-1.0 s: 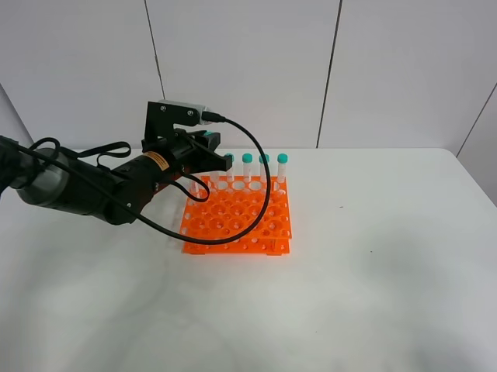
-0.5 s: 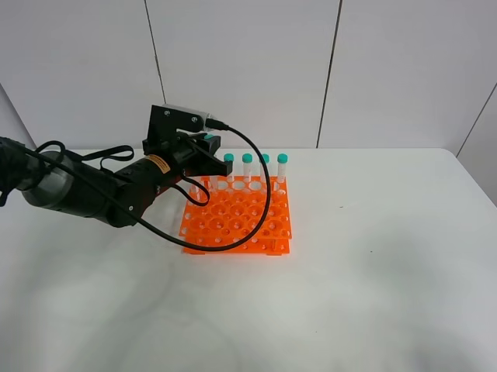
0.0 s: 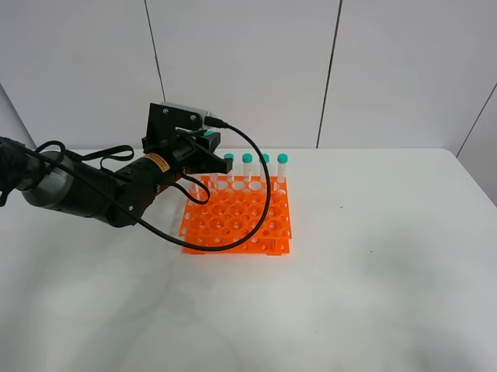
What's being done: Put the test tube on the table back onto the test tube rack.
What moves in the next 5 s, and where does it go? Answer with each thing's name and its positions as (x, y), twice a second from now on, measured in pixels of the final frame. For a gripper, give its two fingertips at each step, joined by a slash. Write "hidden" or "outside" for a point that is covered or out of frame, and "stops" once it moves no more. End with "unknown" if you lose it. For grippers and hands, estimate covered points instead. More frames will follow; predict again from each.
clear test tube with teal cap: (212, 160) (213, 168) (213, 169) (212, 171) (212, 173) (212, 173) (212, 177) (212, 183) (212, 190) (213, 194) (213, 195)
black robot gripper: (204, 139)/(216, 139) (205, 148)/(217, 148) (205, 149)/(217, 150) (205, 151)/(216, 152) (204, 153)/(216, 153) (204, 153)/(216, 153) (204, 157)/(216, 158) (204, 163)/(216, 164) (204, 170)/(216, 171) stops

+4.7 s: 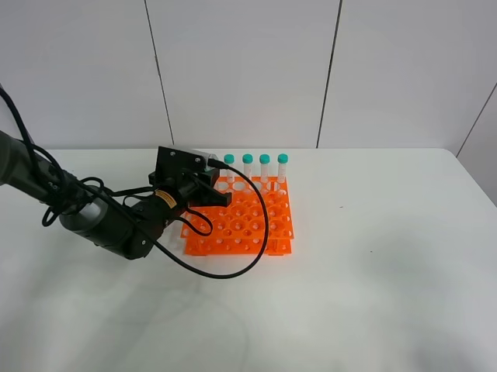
black robot gripper: (204, 174)/(216, 174) (202, 174)/(218, 174) (200, 165)/(218, 166) (196, 141)/(214, 141) (158, 133)/(176, 133) (75, 144)/(93, 144) outside outside outside outside outside

